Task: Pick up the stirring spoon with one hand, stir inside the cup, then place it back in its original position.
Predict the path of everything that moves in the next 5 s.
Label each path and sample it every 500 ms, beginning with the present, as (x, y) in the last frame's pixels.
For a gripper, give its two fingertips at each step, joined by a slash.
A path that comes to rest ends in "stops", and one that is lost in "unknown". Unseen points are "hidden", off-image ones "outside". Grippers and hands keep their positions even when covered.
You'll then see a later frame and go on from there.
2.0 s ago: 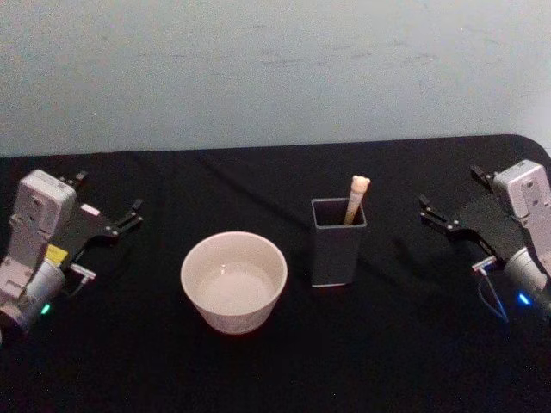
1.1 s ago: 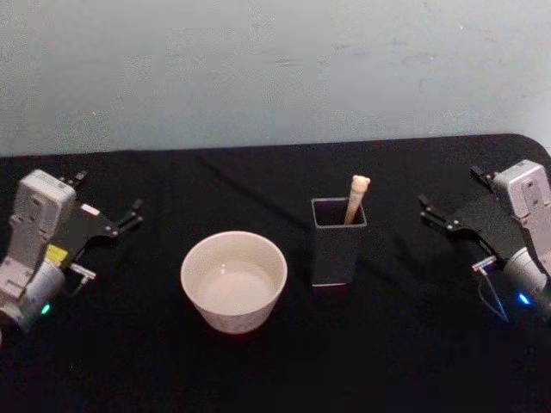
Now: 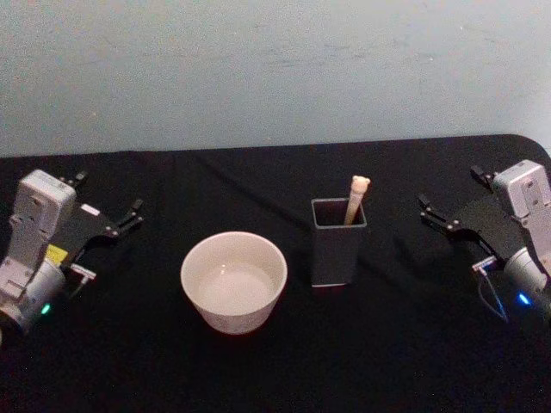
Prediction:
metal spoon with cream handle: (346, 225) (346, 225) (346, 225) (346, 225) (346, 225) (346, 225) (346, 225) (344, 228) (343, 229) (346, 208) (341, 166)
robot's right gripper: (426, 200)/(475, 172) (414, 190)/(463, 163) (378, 203)/(415, 167) (342, 203)/(374, 166) (328, 204)/(359, 168) (327, 207)/(358, 170) (330, 202)/(354, 173) (339, 193)/(348, 182) (341, 192)/(347, 183) (344, 170)/(352, 161) (355, 118)/(363, 108)

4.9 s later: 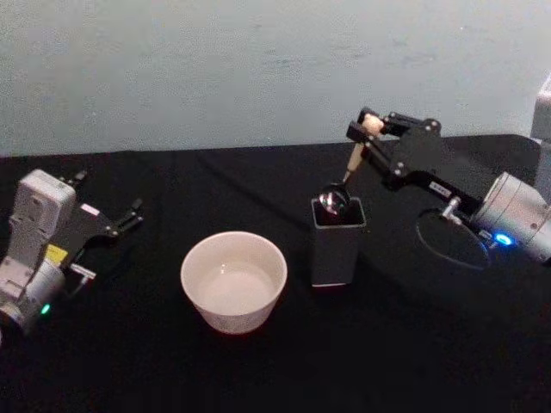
metal spoon with cream handle: (350, 167) (306, 164) (264, 216) (243, 242) (239, 242) (257, 246) (244, 266) (233, 251) (242, 241) (252, 248) (236, 266)
robot's right gripper: (355, 127)/(364, 117) (310, 123)/(318, 112) (255, 180)/(262, 169) (232, 213)/(238, 201) (226, 211)/(232, 200) (248, 210)/(254, 200) (238, 238)/(244, 226) (218, 217)/(225, 206) (232, 207)/(239, 197) (248, 216)/(255, 205) (229, 240)/(235, 228)

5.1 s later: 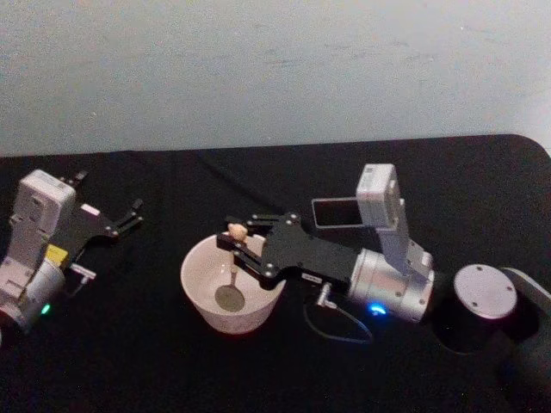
metal spoon with cream handle: (232, 269) (238, 239) (254, 234) (240, 260) (234, 255) (243, 238) (257, 246) (258, 251) (252, 247) (245, 244) (255, 215)
robot's right gripper: (222, 236)/(228, 224) (228, 205)/(235, 195) (245, 201)/(252, 191) (241, 232)/(248, 221) (215, 226)/(222, 215) (236, 203)/(243, 193) (252, 206)/(259, 196) (232, 238)/(238, 227) (214, 221)/(221, 210) (235, 209)/(242, 199) (242, 193)/(250, 183)

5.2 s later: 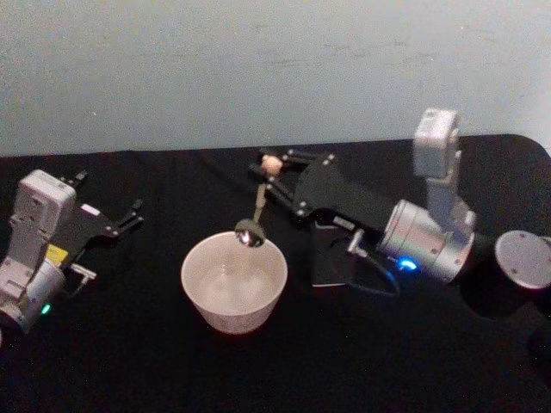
metal spoon with cream handle: (259, 204) (312, 157) (353, 161) (357, 183) (349, 206) (342, 219) (341, 223) (340, 227) (343, 227) (346, 227) (347, 225)
robot's right gripper: (256, 166)/(264, 155) (315, 119)/(323, 108) (360, 125)/(369, 113) (362, 146)/(371, 136) (348, 168)/(356, 159) (340, 180)/(348, 172) (339, 186)/(347, 179) (338, 190)/(346, 183) (335, 190)/(347, 180) (326, 197)/(354, 172) (324, 196)/(361, 163)

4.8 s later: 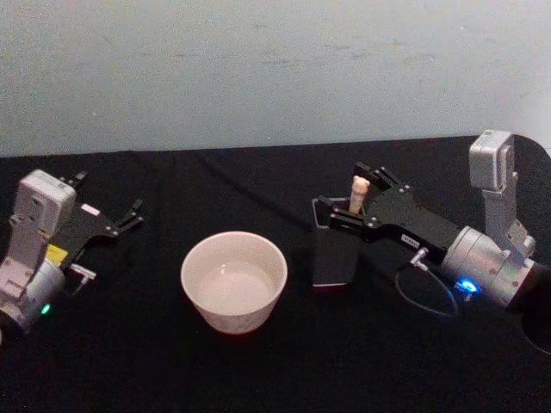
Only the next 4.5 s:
robot's right gripper: (323, 202)/(359, 169) (362, 129)/(408, 102) (395, 165)/(445, 146) (384, 192)/(431, 173) stops

